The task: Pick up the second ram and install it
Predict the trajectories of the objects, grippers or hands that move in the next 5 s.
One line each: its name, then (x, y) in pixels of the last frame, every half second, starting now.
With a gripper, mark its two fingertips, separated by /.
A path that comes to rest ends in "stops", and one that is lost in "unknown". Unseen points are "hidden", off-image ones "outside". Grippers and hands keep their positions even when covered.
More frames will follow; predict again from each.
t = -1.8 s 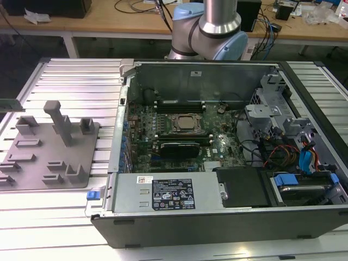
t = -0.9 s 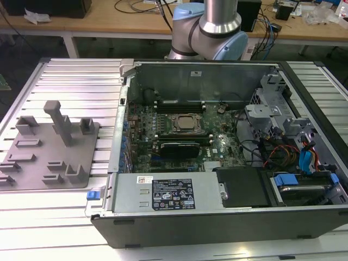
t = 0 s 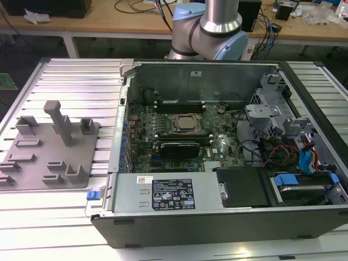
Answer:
green RAM stick: (0, 82) (0, 81) (2, 81) (6, 81) (11, 81) (15, 82) (27, 81) (44, 81) (63, 81) (86, 81) (110, 82)
gripper: outside outside outside outside outside (12, 90)/(12, 90) (28, 89)/(28, 89) (41, 89)/(41, 89) (61, 89)/(61, 89) (79, 89)/(79, 89) (98, 89)/(98, 89)

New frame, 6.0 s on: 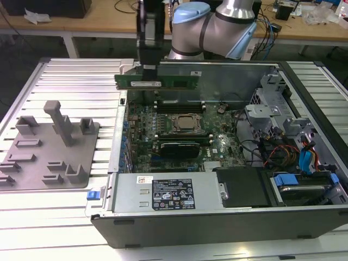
green RAM stick: (157, 82) (176, 85) (188, 87) (190, 89) (191, 92) (193, 95) (194, 99) (196, 102) (196, 102) (193, 103) (191, 104)
gripper: (147, 89)/(147, 89) (176, 92)/(176, 92) (181, 93)/(181, 93) (182, 95)/(182, 95) (184, 98)/(184, 98) (186, 101)/(186, 101) (188, 104)/(188, 104) (189, 107)/(189, 107) (189, 107)/(189, 107) (187, 106)/(187, 106) (184, 109)/(184, 109)

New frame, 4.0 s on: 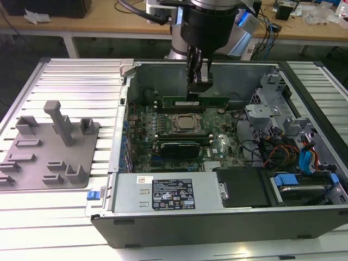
green RAM stick: (196, 102) (193, 103) (191, 104) (189, 107) (188, 108) (186, 110) (185, 111) (185, 112) stops
gripper: (189, 107)/(189, 107) (187, 106)/(187, 106) (184, 109)/(184, 109) (183, 111)/(183, 111) (181, 112)/(181, 112) (180, 115)/(180, 115) (179, 117)/(179, 117) stops

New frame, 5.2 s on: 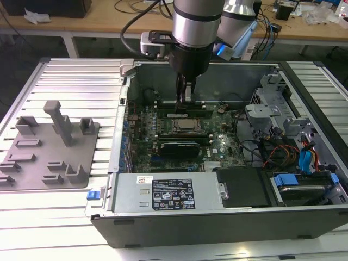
green RAM stick: (185, 115) (185, 117) (184, 119) (184, 122) (184, 124) (184, 127) (184, 130) (184, 132) stops
gripper: (178, 119)/(178, 119) (178, 121)/(178, 121) (178, 124)/(178, 124) (178, 126)/(178, 126) (178, 129)/(178, 129) (178, 132)/(178, 132) (178, 135)/(178, 135) stops

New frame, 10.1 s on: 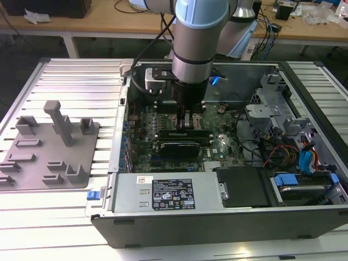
gripper: (179, 138)/(179, 138) (179, 139)/(179, 139) (179, 139)/(179, 139) (178, 140)/(178, 140) (178, 140)/(178, 140) (179, 136)/(179, 138) (179, 131)/(179, 133) (180, 132)/(180, 132) (186, 132)/(186, 132) stops

